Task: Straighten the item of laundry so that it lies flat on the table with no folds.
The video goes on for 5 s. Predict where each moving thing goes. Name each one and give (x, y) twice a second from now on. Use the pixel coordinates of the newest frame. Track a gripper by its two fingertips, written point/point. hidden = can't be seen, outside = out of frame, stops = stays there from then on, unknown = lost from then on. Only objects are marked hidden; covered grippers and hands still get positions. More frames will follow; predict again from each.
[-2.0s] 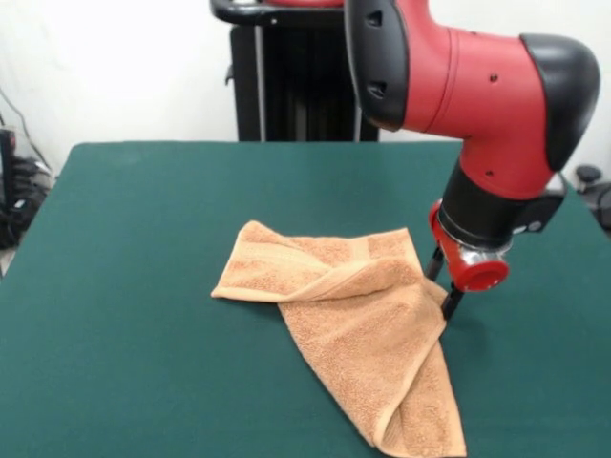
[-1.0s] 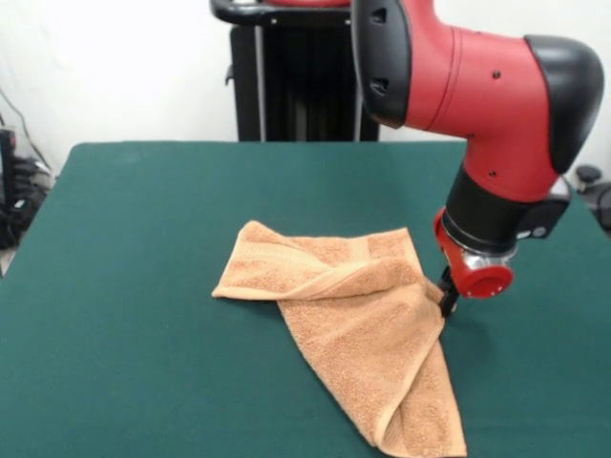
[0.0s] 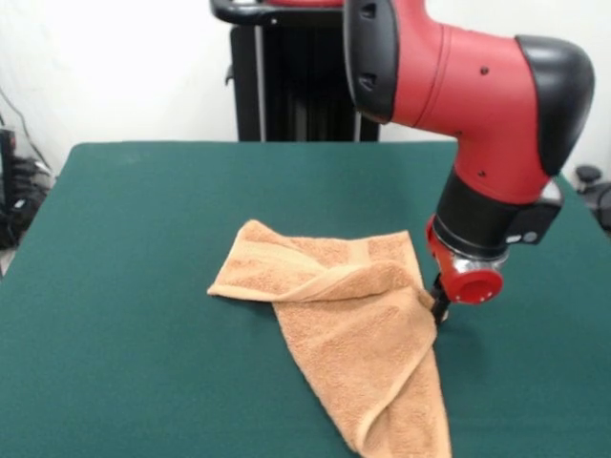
orange towel: (349, 326) (324, 326) (287, 323) (287, 323) (286, 323) (285, 324) (279, 327) (275, 330) (272, 332) (268, 333) (266, 333)
gripper: (434, 316)/(434, 316) (409, 326)/(409, 326) (373, 320)/(373, 319) (372, 319)/(372, 319) (375, 320)/(375, 320) (373, 319)/(373, 319) (357, 319)/(357, 319) (336, 320)/(336, 320) (309, 320)/(309, 320) (277, 315)/(277, 315) (274, 316)/(274, 316)

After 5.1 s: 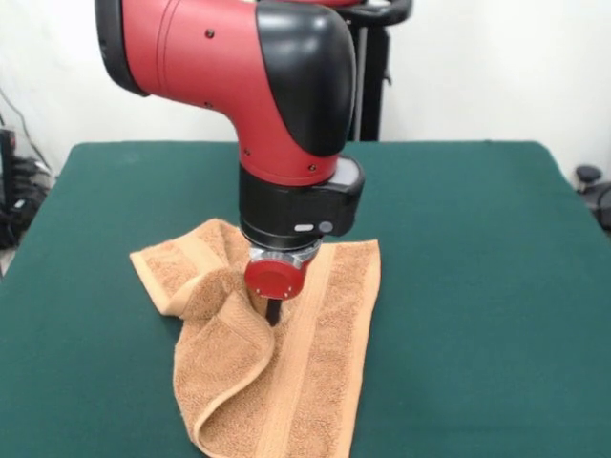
orange towel: (265, 333) (265, 333) (265, 333) (263, 332) (263, 331) (261, 331) (255, 332) (249, 331) stops
gripper: (271, 318)/(271, 318) (266, 322)/(266, 322) (258, 317)/(258, 317) (227, 292)/(227, 292) (222, 264)/(222, 264) (209, 261)/(209, 260) (173, 277)/(173, 277) (146, 291)/(146, 291) (137, 298)/(137, 298) (136, 302)/(136, 301) (133, 319)/(133, 319)

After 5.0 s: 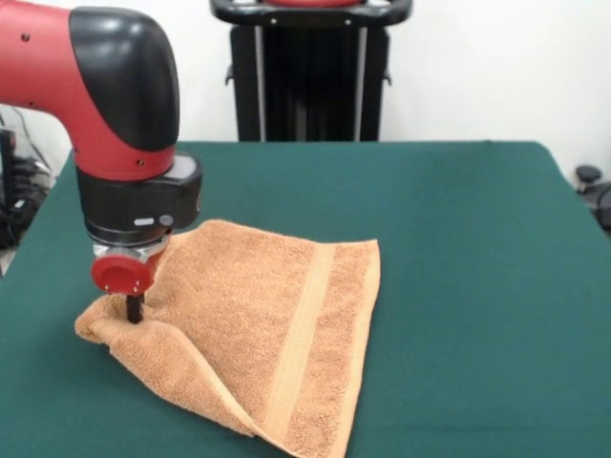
gripper: (133, 319)/(133, 319) (132, 319)/(132, 319) (134, 318)/(134, 318) (136, 317)/(136, 317) (154, 313)/(154, 313) (177, 317)/(177, 317) (175, 317)/(176, 317) (161, 314)/(161, 314) (171, 297)/(171, 297) (169, 284)/(169, 284) (174, 290)/(174, 290)

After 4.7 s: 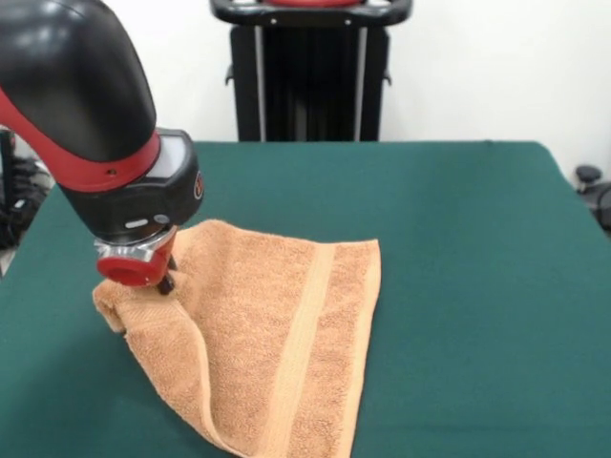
orange towel: (250, 332) (249, 333) (244, 333) (234, 334) (228, 335) (227, 336) (222, 338) stops
gripper: (166, 285)/(166, 285) (175, 292)/(175, 292) (150, 316)/(150, 316) (117, 350)/(117, 350) (111, 353)/(111, 353) (106, 358)/(106, 358) (90, 367)/(90, 367) (84, 373)/(84, 373) stops

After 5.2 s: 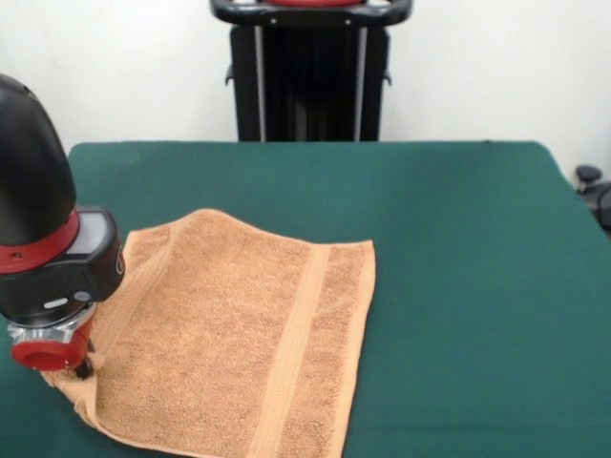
orange towel: (220, 339) (219, 338) (218, 337) (213, 336) (207, 339) (185, 347) stops
gripper: (82, 370)/(82, 370) (79, 362)/(79, 362) (71, 345)/(71, 345) (52, 347)/(52, 347) (43, 354)/(43, 354) (10, 380)/(10, 379) (4, 422)/(23, 384) (8, 426)/(26, 388) (8, 425)/(26, 387) (9, 425)/(26, 387) outside/(16, 370)

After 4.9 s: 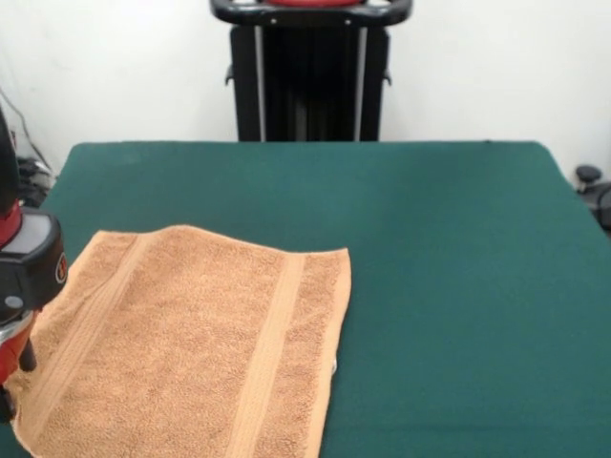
gripper: (4, 421)/(22, 382) outside/(12, 346) outside outside/(10, 314) (54, 354)/(68, 313) (85, 352)/(97, 311) (95, 351)/(107, 310) (111, 329)/(111, 329) (116, 333)/(116, 333) (107, 382)/(107, 382) (89, 408)/(89, 408)

